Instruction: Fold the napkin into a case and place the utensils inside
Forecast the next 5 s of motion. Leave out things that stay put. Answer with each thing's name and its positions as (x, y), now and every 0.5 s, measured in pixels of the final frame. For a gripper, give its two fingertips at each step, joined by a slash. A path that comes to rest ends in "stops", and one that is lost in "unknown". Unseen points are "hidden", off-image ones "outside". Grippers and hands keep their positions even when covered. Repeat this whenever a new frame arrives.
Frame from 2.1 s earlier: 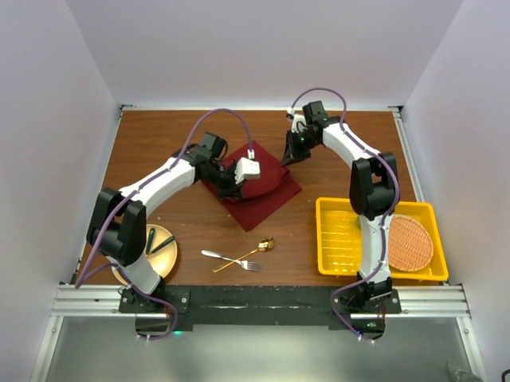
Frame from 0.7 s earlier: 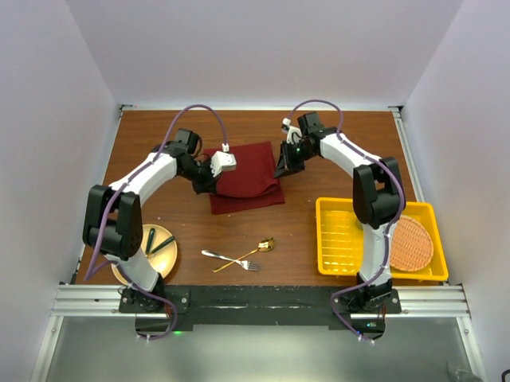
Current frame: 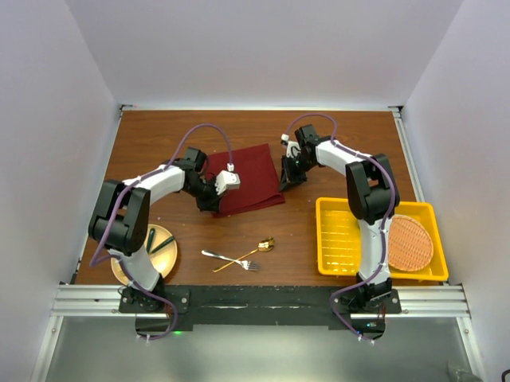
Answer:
robot's left gripper: (219, 211)/(219, 211) (219, 204)/(219, 204) (221, 214)/(221, 214) (216, 208)/(218, 213) (223, 201)/(223, 201) (219, 212)/(219, 213) (211, 133)/(227, 155) (221, 128)/(239, 135) (231, 145)/(241, 139) (222, 161)/(231, 151) (218, 163)/(226, 153)
robot's right gripper: (280, 191)/(280, 191) (280, 185)/(280, 185) (280, 186)/(280, 186) (276, 183)/(285, 182) (265, 189)/(269, 189) (269, 204)/(274, 204) (254, 140)/(269, 132) (238, 123)/(250, 124) (238, 136)/(249, 143) (241, 150)/(253, 157) (241, 152)/(253, 159)

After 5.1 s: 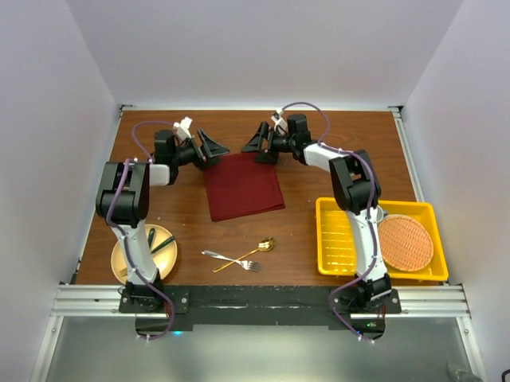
robot's left gripper: (221, 159)/(229, 151) (235, 149)/(244, 140) (221, 159)/(230, 147) (222, 154)/(231, 144) (219, 171)/(229, 160) (223, 164)/(227, 161) (232, 157)/(232, 157) (219, 171)/(219, 171) (222, 155)/(228, 151) (228, 156)/(233, 149) (220, 163)/(225, 156)
robot's right gripper: (242, 150)/(253, 159) (243, 148)/(255, 158) (242, 149)/(255, 157) (248, 158)/(261, 166) (263, 175)/(275, 183) (269, 185)/(273, 187) (276, 190)/(276, 190) (267, 208)/(268, 208) (245, 150)/(255, 154) (243, 152)/(254, 161) (248, 152)/(257, 160)

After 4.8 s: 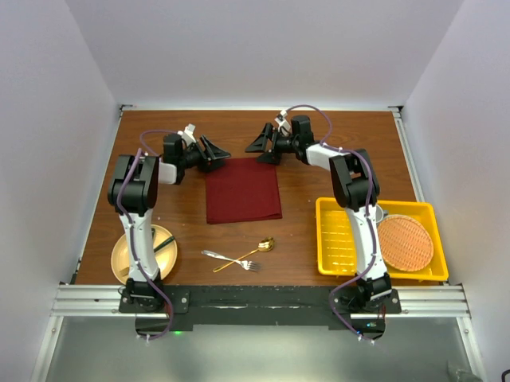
robot's left gripper: (224, 162)/(229, 155) (218, 162)/(223, 155) (229, 163)/(234, 157) (223, 173)/(228, 166) (222, 173)/(228, 166) (222, 173)/(228, 167) (221, 173)/(227, 167) (220, 175)/(226, 168) (214, 180)/(220, 175) (211, 159)/(215, 159) (220, 183)/(221, 183)
robot's right gripper: (247, 151)/(257, 160) (248, 151)/(256, 160) (246, 162)/(254, 174) (253, 168)/(261, 181) (241, 168)/(247, 181) (249, 182)/(257, 194) (249, 183)/(257, 195) (250, 201)/(258, 211) (255, 197)/(261, 206) (260, 190)/(262, 190) (277, 196)/(277, 196)

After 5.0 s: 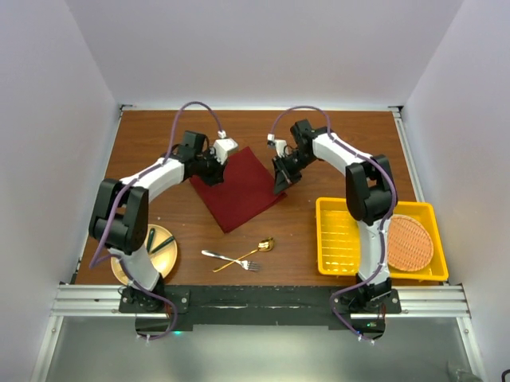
robot's left gripper: (222, 180)/(222, 180) (211, 202)/(211, 202) (216, 197)/(218, 209) (227, 224)/(227, 226) (228, 228)/(227, 231) (229, 229)/(227, 232) (228, 228)/(227, 232) (228, 229)/(228, 229) (229, 210)/(229, 210) (231, 175)/(231, 175) (229, 151)/(229, 151)
robot's right gripper: (275, 193)/(275, 193) (274, 192)/(274, 192) (260, 183)/(270, 178) (255, 179)/(265, 175) stops

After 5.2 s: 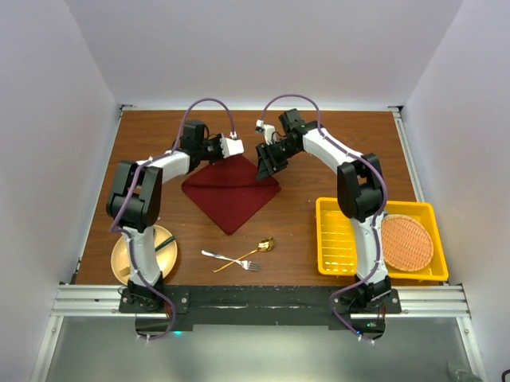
robot's left gripper: (229, 150)/(229, 150) (229, 150)/(230, 151) (202, 115)/(216, 133) (204, 157)/(218, 163) (203, 155)/(217, 160) (198, 151)/(213, 156) (197, 150)/(211, 155) (197, 153)/(212, 157) (198, 154)/(212, 158) (201, 158)/(214, 162) (200, 157)/(207, 157)
robot's right gripper: (256, 180)/(263, 177) (257, 179)/(264, 176) (257, 166)/(269, 163) (259, 161)/(267, 160) (265, 171)/(271, 170) (268, 176)/(271, 175) (271, 180)/(271, 180) (272, 178)/(272, 178) (272, 175)/(272, 175) (266, 174)/(278, 172) (253, 156)/(265, 154)

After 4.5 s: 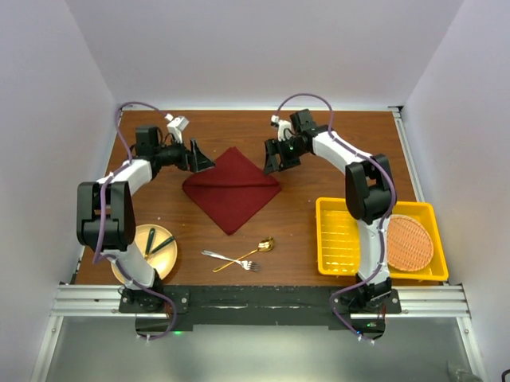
robot's left gripper: (202, 160)/(214, 164) (200, 156)/(206, 156) (203, 167)/(209, 166) (221, 169)/(227, 161) (217, 180)/(220, 170) (207, 179)/(208, 168) (227, 173)/(226, 162) (227, 183)/(228, 175) (215, 158)/(218, 157) (215, 187)/(216, 188) (222, 184)/(223, 185)
robot's right gripper: (265, 173)/(278, 169) (252, 158)/(265, 156) (252, 171)/(263, 171) (228, 167)/(239, 173) (242, 178)/(252, 187) (243, 178)/(253, 186) (234, 170)/(244, 180) (248, 182)/(252, 186) (246, 172)/(248, 174) (265, 183)/(265, 183) (262, 204)/(266, 205)

